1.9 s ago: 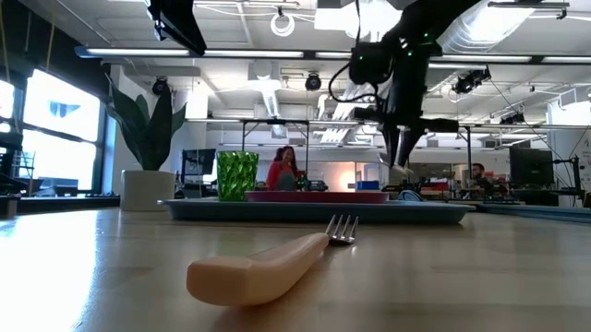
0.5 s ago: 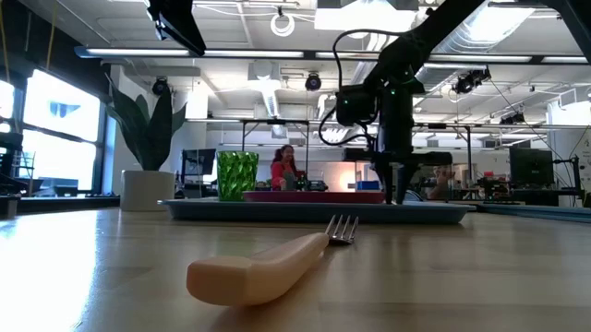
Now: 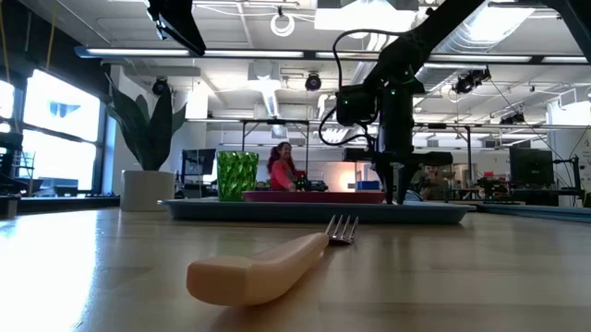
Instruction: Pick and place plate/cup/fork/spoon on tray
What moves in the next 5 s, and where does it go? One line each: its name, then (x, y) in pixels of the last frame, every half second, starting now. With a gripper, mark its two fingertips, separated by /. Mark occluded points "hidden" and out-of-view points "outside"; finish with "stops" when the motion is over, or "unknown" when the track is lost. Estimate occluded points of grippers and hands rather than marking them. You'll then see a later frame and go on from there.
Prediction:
robot's left gripper: (204, 54)/(204, 51) (204, 54)/(204, 51) (204, 54)/(204, 51) (204, 54)/(204, 51) (204, 54)/(204, 51) (203, 56)/(204, 53) (203, 56)/(205, 51) (202, 47)/(207, 34) (223, 3)/outside outside outside
robot's right gripper: (392, 208)/(395, 208) (392, 211)/(395, 211) (390, 211)/(397, 211) (392, 211)/(401, 211) (389, 207)/(398, 207) (392, 192)/(401, 192) (382, 157)/(390, 156) (374, 98)/(382, 97) (357, 43)/(363, 45) (362, 29)/(367, 31) (363, 31)/(369, 33)

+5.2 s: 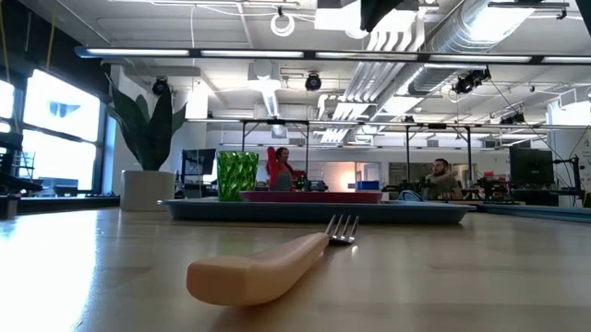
fork with peach handle: (270, 263) (270, 263) (270, 263) (270, 263) (270, 263) (270, 263) (263, 262) (251, 258) (241, 251) (272, 233) (330, 207)
robot's left gripper: outside (273, 71)/(294, 51) (268, 109)/(291, 93) (267, 147)/(295, 133) (259, 182)/(291, 171) (266, 207)/(305, 192) (289, 248)/(321, 238) (271, 260)/(296, 257) (268, 281)/(276, 282) (300, 248)/(308, 246) (368, 211)/(376, 207)

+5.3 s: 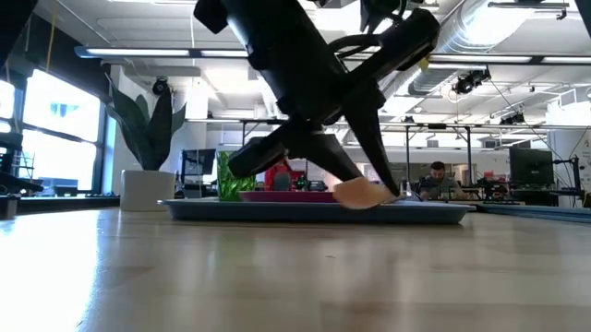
fork with peach handle: (364, 192) (379, 208) (393, 225) (404, 231) (414, 234) stops
robot's left gripper: (380, 201)/(389, 196) (389, 213)/(396, 208) (381, 229)/(389, 223) (385, 230)/(404, 218) (379, 230)/(401, 216) (373, 208)/(397, 194) (291, 112)/(307, 101) (215, 27)/(220, 16) outside outside outside
robot's right gripper: (363, 33)/(369, 35) (365, 37)/(371, 38) (364, 36)/(369, 38) (364, 36)/(369, 38) (366, 37)/(371, 38) (363, 35)/(368, 37) (362, 33)/(367, 36) (357, 24)/(363, 29) (365, 19)/(375, 24) (397, 53)/(410, 56) (397, 94)/(425, 100)

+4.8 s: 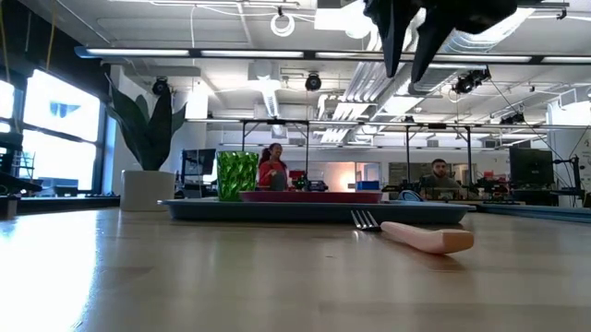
fork with peach handle: (416, 235) (416, 235) (416, 235) (416, 235) (417, 235) (418, 235) (426, 235) (417, 219) (418, 182) (429, 139) (425, 126)
robot's right gripper: (396, 76)/(416, 80) (403, 128)/(435, 134) (385, 170)/(416, 178) (383, 198)/(413, 205) (381, 233)/(412, 238) (389, 236)/(410, 239) (398, 238)/(404, 239) (389, 216)/(395, 217) (380, 174)/(384, 175) (407, 138)/(411, 139) (406, 119)/(409, 120)

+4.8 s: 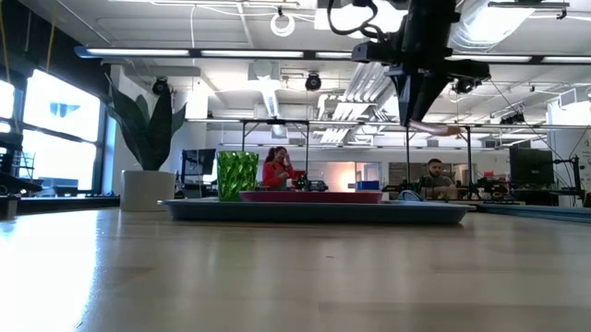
fork with peach handle: (426, 128) (423, 122) (416, 148) (419, 167) (423, 185) (425, 192) hidden hidden hidden hidden hidden
robot's left gripper: outside outside outside outside (167, 1)/outside (166, 2)/(172, 1) (166, 2)/(172, 1) (166, 2)/(172, 1) (166, 2)/(172, 1) (166, 2)/(172, 1) outside
robot's right gripper: (407, 127)/(410, 127) (409, 121)/(411, 121) (400, 148)/(402, 149) (413, 167)/(415, 167) (420, 185)/(422, 185) (417, 201)/(420, 202) (416, 213)/(418, 213) (415, 212)/(419, 213) (413, 212)/(421, 213) (411, 212)/(422, 213) (401, 184)/(411, 187)

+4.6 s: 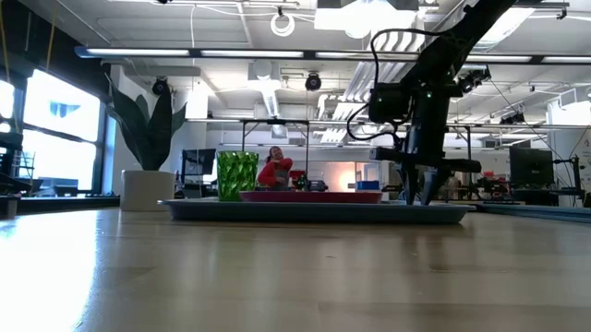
robot's left gripper: (167, 3)/(173, 1) outside outside (164, 24)/(162, 14) (160, 65)/(157, 56) (158, 88)/(156, 80) (157, 100)/(155, 91) stops
robot's right gripper: (410, 210)/(421, 212) (394, 173)/(404, 177) (325, 105)/(332, 114) (305, 60)/(309, 72) (295, 2)/(295, 18) outside outside (443, 35)/(439, 47) (452, 73)/(447, 83) (456, 95)/(451, 105) (459, 107)/(454, 116)

